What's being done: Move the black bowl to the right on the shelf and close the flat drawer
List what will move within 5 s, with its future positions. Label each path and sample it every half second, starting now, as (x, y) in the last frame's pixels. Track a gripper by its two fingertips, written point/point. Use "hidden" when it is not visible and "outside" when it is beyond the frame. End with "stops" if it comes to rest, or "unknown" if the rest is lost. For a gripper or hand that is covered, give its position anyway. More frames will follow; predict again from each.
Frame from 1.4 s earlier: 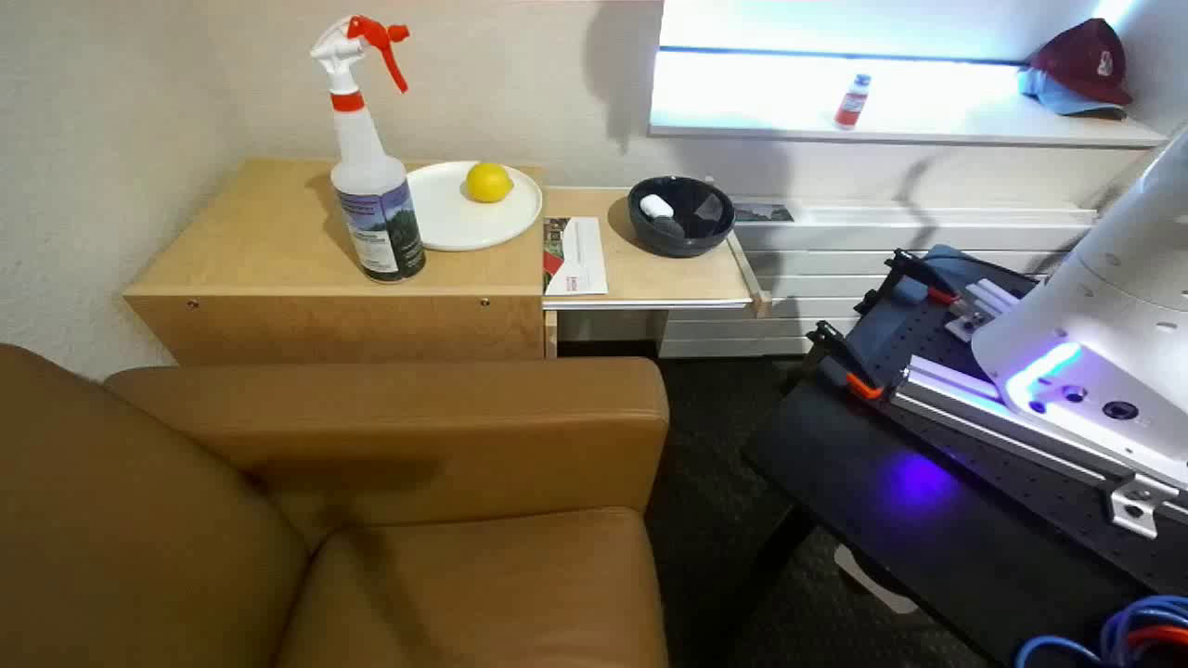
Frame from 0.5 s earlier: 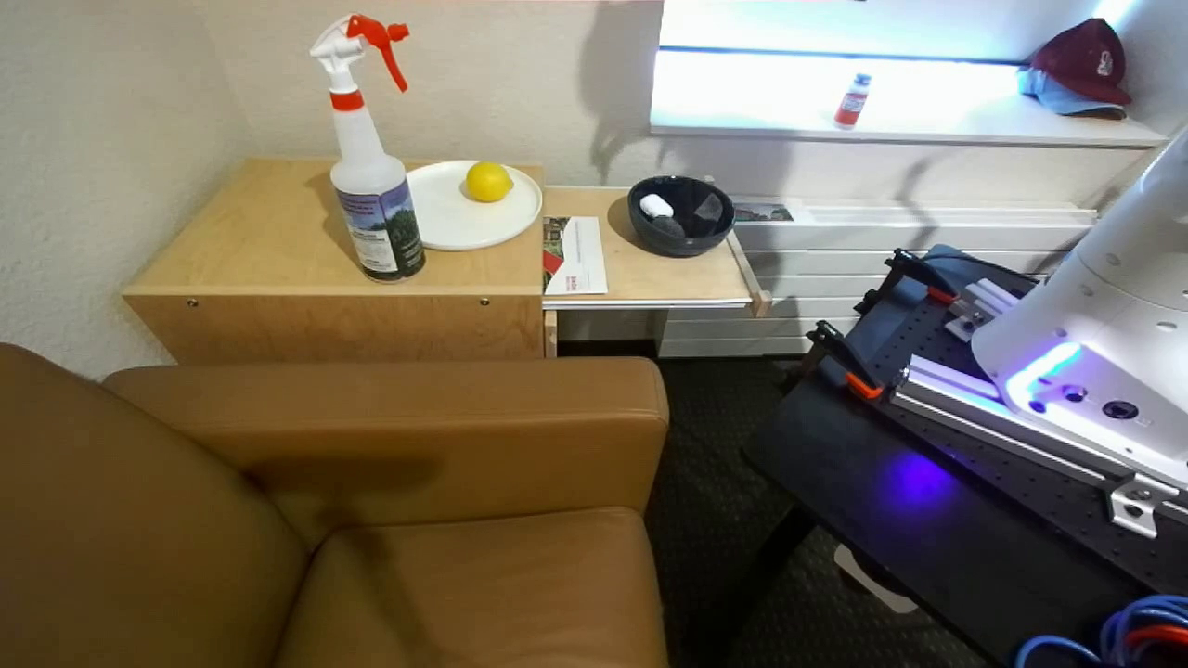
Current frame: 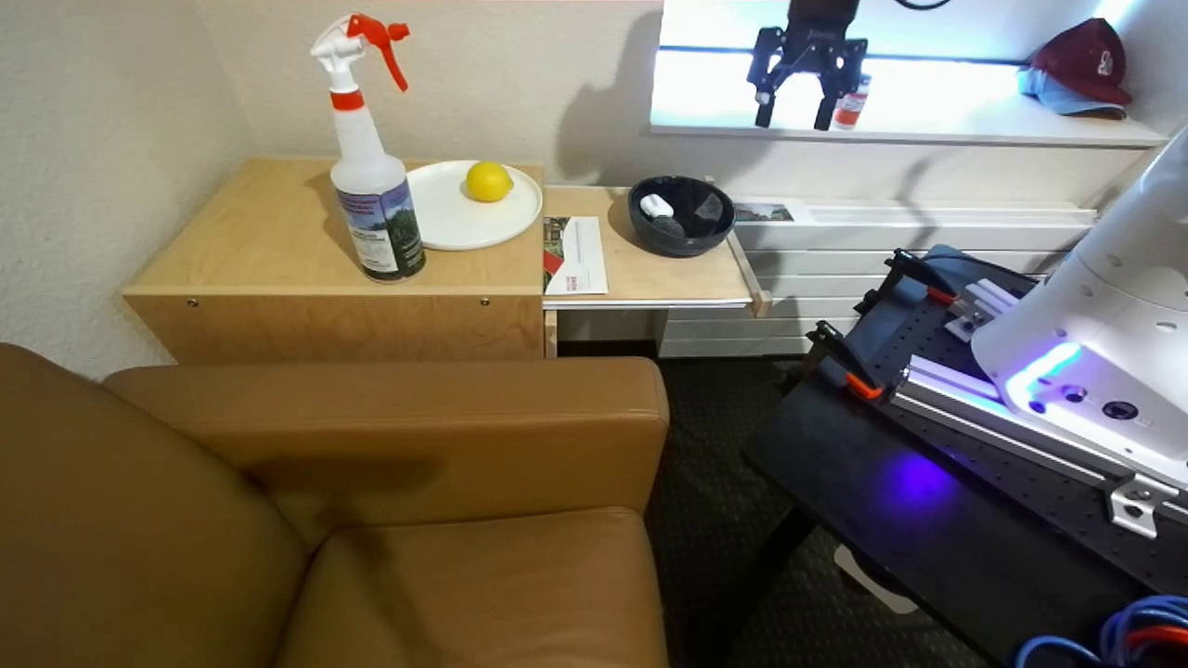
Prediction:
black bowl: (679, 215) (679, 215) (679, 215) (679, 215) (679, 215) (679, 215) (679, 215) (674, 213) (678, 206) (734, 157) (790, 107)
gripper: (815, 129)/(763, 127) (811, 140)/(756, 137) (779, 201)/(722, 194) (777, 207)/(720, 200) (753, 227)/(701, 217) (742, 241)/(691, 231) (730, 244)/(700, 238) (722, 239)/(713, 236) (727, 214)/(722, 212) (772, 192)/(768, 190) (829, 151)/(825, 148)

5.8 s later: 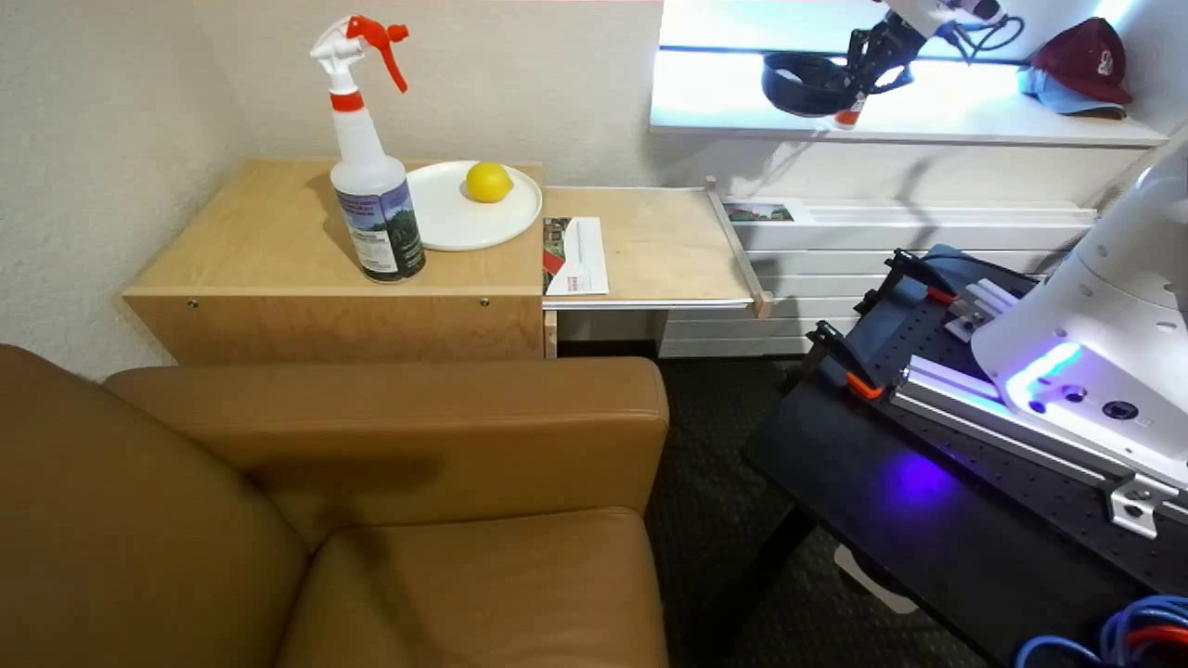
black bowl: (811, 83) (786, 65) (774, 98) (765, 97) stops
gripper: (845, 109)/(842, 105) (806, 85)/(804, 82) (786, 116)/(785, 114) (767, 118)/(767, 115) (771, 120)/(770, 112) (798, 108)/(790, 90) (876, 82)/(841, 71) (908, 137)/(859, 135) (888, 158)/(845, 156) (826, 223)/(793, 214) (821, 235)/(786, 227)

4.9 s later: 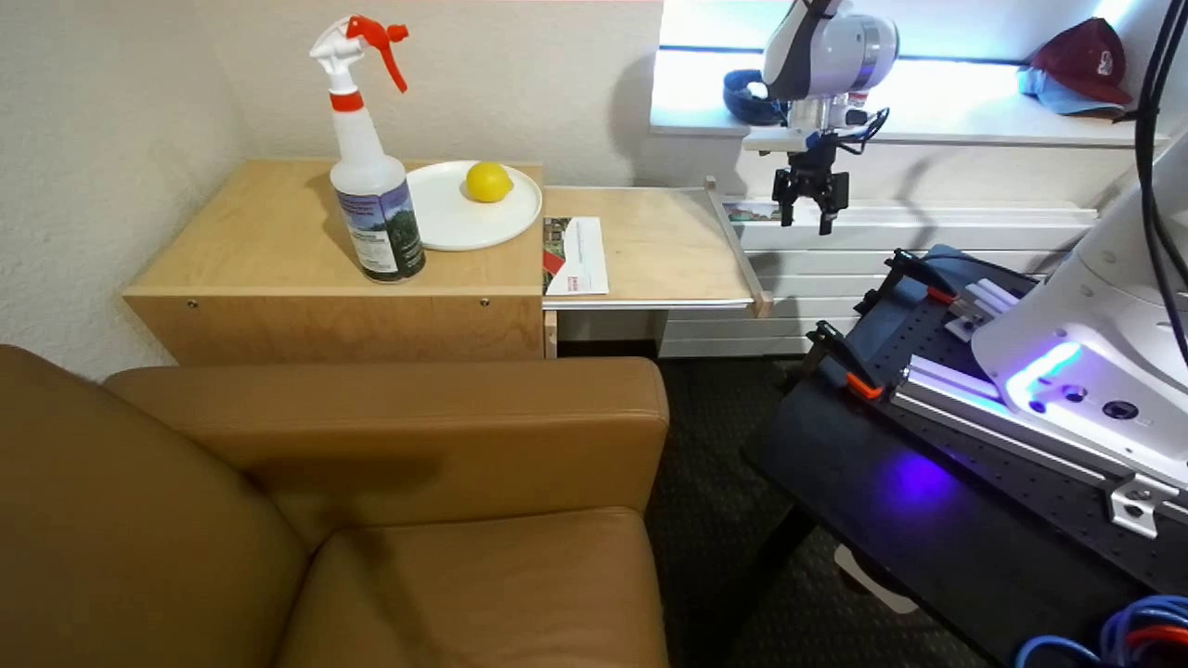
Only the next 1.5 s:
flat wooden drawer: (650, 247) (614, 247) (579, 247) (546, 247)
gripper: (822, 235)/(786, 226) (763, 256)/(741, 243) (712, 263)/(698, 244) (651, 259)/(635, 238)

